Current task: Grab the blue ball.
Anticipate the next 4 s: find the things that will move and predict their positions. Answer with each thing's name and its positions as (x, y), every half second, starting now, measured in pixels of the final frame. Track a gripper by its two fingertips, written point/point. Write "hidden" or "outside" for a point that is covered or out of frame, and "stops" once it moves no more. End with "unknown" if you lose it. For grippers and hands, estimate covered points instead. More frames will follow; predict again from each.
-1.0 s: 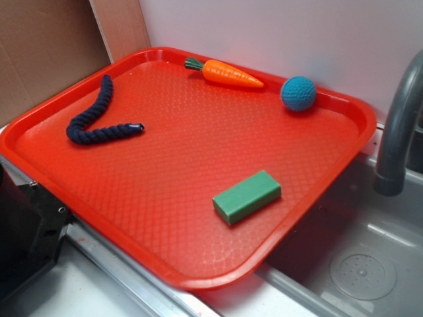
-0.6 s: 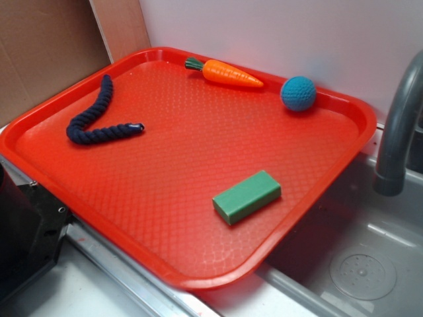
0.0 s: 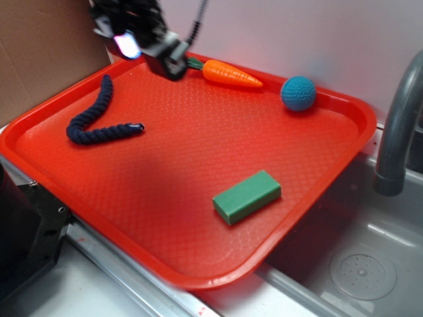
robot's right gripper: (141, 58)/(175, 73) (209, 87)/(246, 102) (228, 92)/(265, 107) (228, 92)/(265, 107) (257, 101)/(294, 118) (279, 102)/(316, 119) (295, 103)/(325, 116) (293, 108)/(312, 116) (198, 52)/(215, 54)

